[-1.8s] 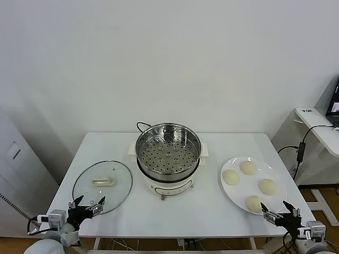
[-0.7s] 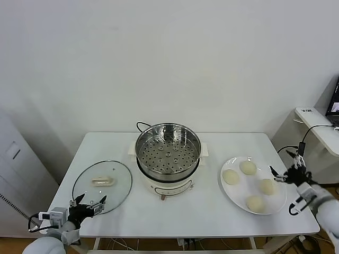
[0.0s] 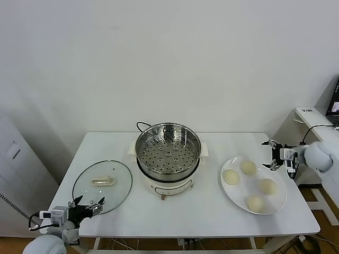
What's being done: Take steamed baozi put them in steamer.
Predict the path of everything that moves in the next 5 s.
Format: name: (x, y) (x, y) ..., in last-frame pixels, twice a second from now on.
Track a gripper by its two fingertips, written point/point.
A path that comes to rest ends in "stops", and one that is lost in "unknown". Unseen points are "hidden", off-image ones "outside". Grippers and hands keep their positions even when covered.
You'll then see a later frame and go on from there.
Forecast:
white baozi: (248, 168) (248, 168) (248, 168) (248, 168) (247, 161) (237, 143) (203, 121) (178, 123) (171, 135) (170, 140) (169, 142)
robot's right gripper: (262, 145)/(262, 164) (253, 154)/(258, 171) (250, 159)/(255, 176) (248, 162)/(251, 174) (247, 162)/(250, 170) (235, 136)/(238, 145) (196, 115)/(203, 122) (170, 120)/(179, 125) (166, 134)/(175, 137) (164, 141)/(175, 144) (162, 135)/(179, 141)

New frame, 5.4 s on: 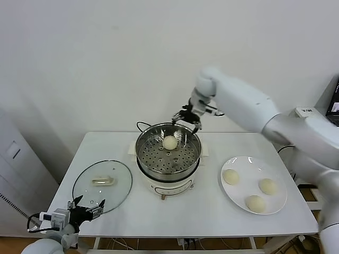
white baozi: (231, 177) (231, 177) (231, 177) (231, 177) (231, 177) (231, 177) (233, 163) (220, 142) (191, 131) (165, 140) (155, 149)
robot's right gripper: (174, 128)/(192, 136) (211, 129)/(224, 144) (226, 147)/(234, 163) (228, 162)/(234, 178) (229, 168)/(234, 184) (230, 173)/(233, 182) (233, 161)/(236, 169) (222, 135)/(223, 144) (189, 128)/(189, 136) (164, 140)/(163, 148) (156, 148)/(155, 157)

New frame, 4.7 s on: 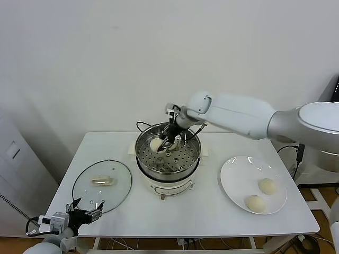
white baozi: (157, 145) (153, 151) stops
white baozi: (255, 204) (255, 204) (255, 204) (255, 204) (255, 204) (255, 204) (255, 204) (255, 204) (251, 190) (240, 155) (210, 136)
robot's right gripper: (159, 144)/(158, 152) (155, 149)/(154, 158) (157, 144)/(153, 159) (190, 130)/(190, 147) (236, 147)/(241, 165) (251, 168)/(258, 186) (253, 183)/(262, 202) (251, 193)/(259, 211) (252, 198)/(256, 208) (244, 160)/(248, 169) (205, 124)/(211, 133)

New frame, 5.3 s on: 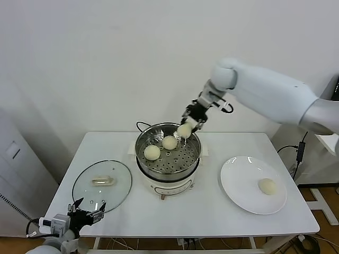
white baozi: (185, 130) (168, 152) (169, 160) (169, 166) stops
white baozi: (268, 186) (268, 186) (268, 186) (268, 186) (268, 186) (268, 186) (268, 186) (268, 186) (268, 186) (268, 186) (264, 178)
robot's right gripper: (179, 128)/(188, 135) (161, 151)/(172, 154) (161, 164)/(172, 165) (159, 168)/(174, 168) (162, 152)/(182, 155) (204, 137)/(222, 148) (254, 149)/(266, 166) (268, 164)/(278, 182) (266, 171)/(274, 189) (264, 177)/(271, 193) (265, 182)/(269, 191)

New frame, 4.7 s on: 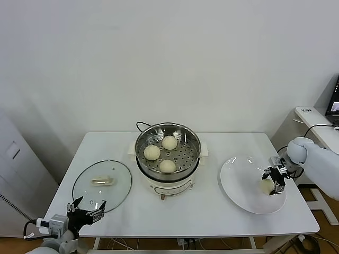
white baozi: (268, 186) (261, 172) (253, 157) (233, 148) (204, 142) (188, 143) (184, 151) (183, 155) stops
robot's left gripper: (84, 197)/(105, 201) (84, 196)/(106, 200) (83, 198)/(105, 202) (83, 198)/(105, 202) (83, 198)/(105, 202) (83, 198)/(105, 202) (82, 198)/(104, 202) (82, 198)/(104, 202) (80, 197)/(102, 201) (79, 194)/(102, 197) (75, 189)/(97, 194)
robot's right gripper: (264, 180)/(270, 194) (267, 179)/(271, 188) (258, 158)/(262, 167) (228, 140)/(230, 149) (199, 136)/(200, 145) (186, 141)/(186, 150) (184, 149)/(184, 158) (182, 149)/(182, 162) (181, 134)/(177, 150) (192, 109)/(182, 122) (216, 104)/(200, 110)

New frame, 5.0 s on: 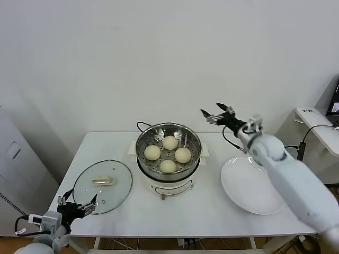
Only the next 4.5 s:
glass lid with cream handle: (102, 187) (102, 187) (102, 187) (102, 187) (102, 187) (102, 187) (98, 184) (92, 179) (97, 164) (104, 148)
robot's left gripper: (75, 189)/(97, 194) (68, 182)/(89, 192) (80, 176)/(92, 190) (95, 175)/(100, 187) (100, 172)/(103, 184) (101, 166)/(104, 178) (103, 169)/(104, 174) (97, 167)/(97, 168) (85, 148)/(85, 148) (99, 130)/(99, 131)
robot's right gripper: (216, 104)/(200, 110) (256, 132)/(238, 132) (267, 157)/(248, 155) (268, 166)/(248, 165) (267, 172)/(247, 170) (268, 173)/(248, 172) (270, 173)/(250, 171) (269, 172)/(250, 171) (272, 171)/(252, 170) (277, 170)/(257, 169)

